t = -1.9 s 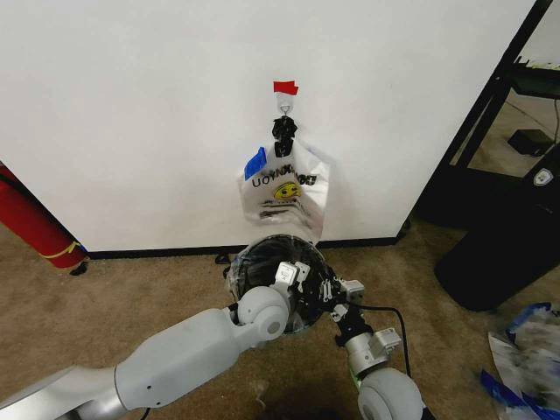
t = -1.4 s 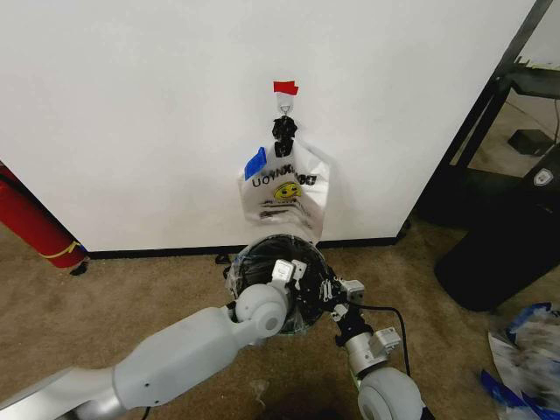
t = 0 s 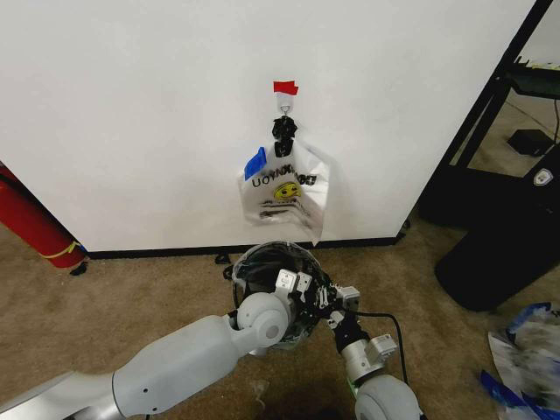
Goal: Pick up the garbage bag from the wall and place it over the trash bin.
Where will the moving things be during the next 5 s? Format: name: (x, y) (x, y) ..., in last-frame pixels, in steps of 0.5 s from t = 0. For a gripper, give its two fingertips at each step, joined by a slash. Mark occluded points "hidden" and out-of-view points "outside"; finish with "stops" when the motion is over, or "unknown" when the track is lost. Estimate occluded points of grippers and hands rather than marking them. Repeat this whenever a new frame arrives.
small round trash bin: (277, 294) (277, 293) (277, 293) (283, 289) (291, 284) (295, 282) (297, 281) (300, 280) (307, 278) (317, 273) (319, 271)
translucent plastic garbage bag: (278, 294) (278, 293) (278, 293) (283, 289) (291, 285) (295, 283) (296, 283) (300, 282) (305, 280) (318, 274) (319, 272)
robot's left gripper: (315, 296)/(315, 296) (305, 284)/(305, 284) (309, 272)/(309, 272) (307, 273)/(307, 273) (307, 268)/(312, 270) (291, 241)/(315, 248) (285, 242)/(319, 251) (257, 227)/(290, 234) (234, 251)/(266, 255) (255, 277)/(282, 282) (259, 279)/(278, 281)
robot's right gripper: (316, 270)/(315, 270) (319, 267)/(318, 267) (318, 269)/(317, 269) (317, 270)/(317, 270) (324, 269)/(324, 269) (330, 273)/(330, 272) (330, 272)/(330, 272) (340, 271)/(340, 271) (341, 269)/(341, 269) (357, 269)/(357, 269) (356, 268)/(356, 268)

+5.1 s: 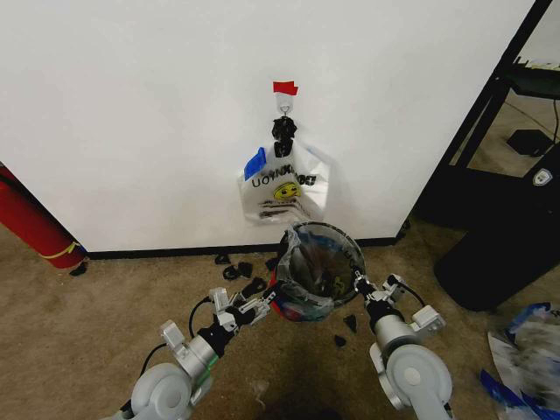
robot's left gripper: (261, 280)/(279, 282) (272, 284)/(286, 287) (272, 284)/(286, 288) (273, 280)/(281, 281) (273, 277)/(273, 277) (266, 270)/(266, 270) (265, 265)/(276, 268) (265, 244)/(289, 265) (294, 262)/(302, 272) (279, 255)/(286, 263) (276, 252)/(283, 260)
robot's right gripper: (356, 268)/(355, 267) (356, 268)/(355, 268) (355, 268)/(355, 267) (353, 268)/(352, 268) (353, 269)/(353, 268) (353, 269)/(352, 268) (354, 271)/(354, 270) (356, 263)/(355, 262) (350, 258)/(350, 258) stops

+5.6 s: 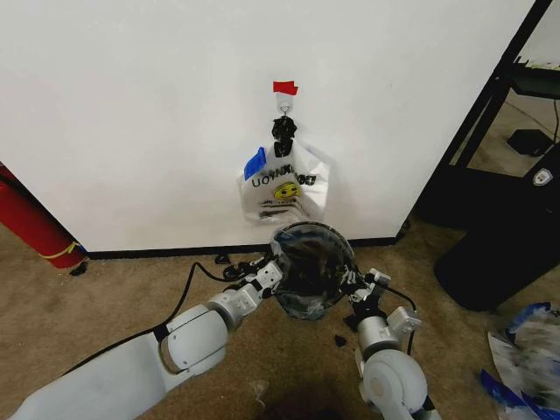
small round trash bin: (312, 270) (311, 270) (310, 269) (310, 268) (309, 267) (312, 268) (312, 270) (296, 284) (281, 297) (278, 304) (276, 308)
translucent plastic garbage bag: (312, 271) (310, 271) (309, 271) (308, 269) (306, 268) (307, 268) (306, 269) (290, 283) (275, 297) (272, 304) (270, 309)
robot's left gripper: (277, 255)/(282, 262) (272, 257)/(274, 260) (272, 259)/(272, 259) (258, 249)/(258, 249) (259, 261)/(259, 261) (256, 249)/(264, 253) (227, 228)/(253, 241) (157, 226)/(192, 222) (90, 254)/(135, 245) (105, 253)/(149, 245) (119, 251)/(162, 246)
robot's right gripper: (347, 259)/(346, 259) (345, 259)/(344, 259) (344, 259)/(343, 259) (347, 260)/(346, 260) (346, 259)/(346, 258) (347, 260)/(346, 260) (349, 263)/(348, 263) (330, 275)/(330, 275) (315, 284)/(315, 283) (318, 294)/(311, 290) (322, 290)/(303, 282)

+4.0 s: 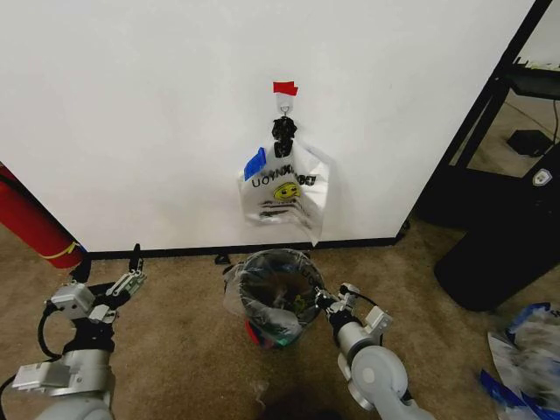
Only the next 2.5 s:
small round trash bin: (281, 297) (278, 304) stops
translucent plastic garbage bag: (275, 297) (272, 304) (270, 309) stops
robot's left gripper: (90, 254)/(135, 245) (105, 253)/(149, 245) (119, 251)/(162, 246) (123, 254)/(166, 249) (128, 257)/(173, 255) (131, 263)/(178, 262)
robot's right gripper: (315, 284)/(315, 283) (318, 294)/(311, 290) (322, 290)/(303, 282) (341, 275)/(313, 270) (411, 276)/(368, 274) (424, 271)/(375, 269)

